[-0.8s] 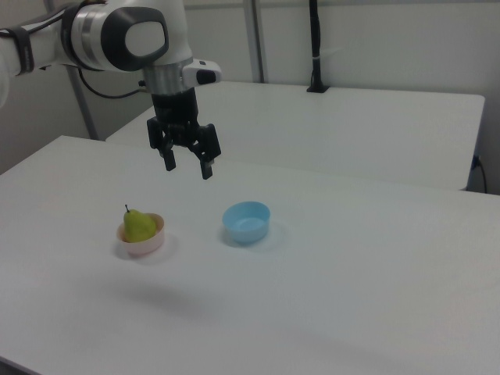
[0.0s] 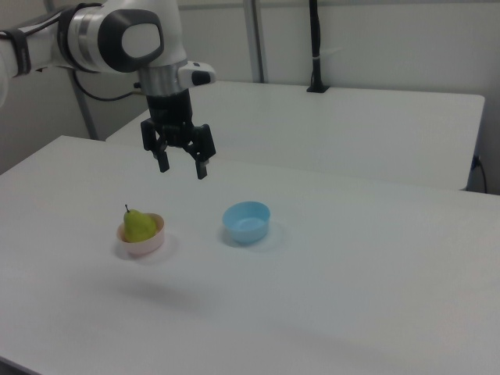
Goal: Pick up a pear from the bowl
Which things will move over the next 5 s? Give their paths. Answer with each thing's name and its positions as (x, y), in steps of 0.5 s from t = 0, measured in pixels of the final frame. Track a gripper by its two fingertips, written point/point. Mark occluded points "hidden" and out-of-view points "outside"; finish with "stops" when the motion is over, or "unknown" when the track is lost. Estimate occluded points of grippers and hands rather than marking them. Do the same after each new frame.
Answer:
green pear: (140, 227) (140, 227) (139, 227) (138, 228) (137, 227) (143, 222) (160, 214) (178, 206) (192, 206) (201, 222) (209, 239)
gripper: (203, 177)/(168, 171) (157, 175)/(121, 172) (144, 188)/(112, 186) (150, 223)/(119, 224) (152, 232)/(127, 234) (153, 217)/(127, 219) (152, 188)/(125, 189) (197, 196)/(169, 193) (210, 218)/(182, 215) (221, 242)/(194, 240) (229, 241)/(196, 240)

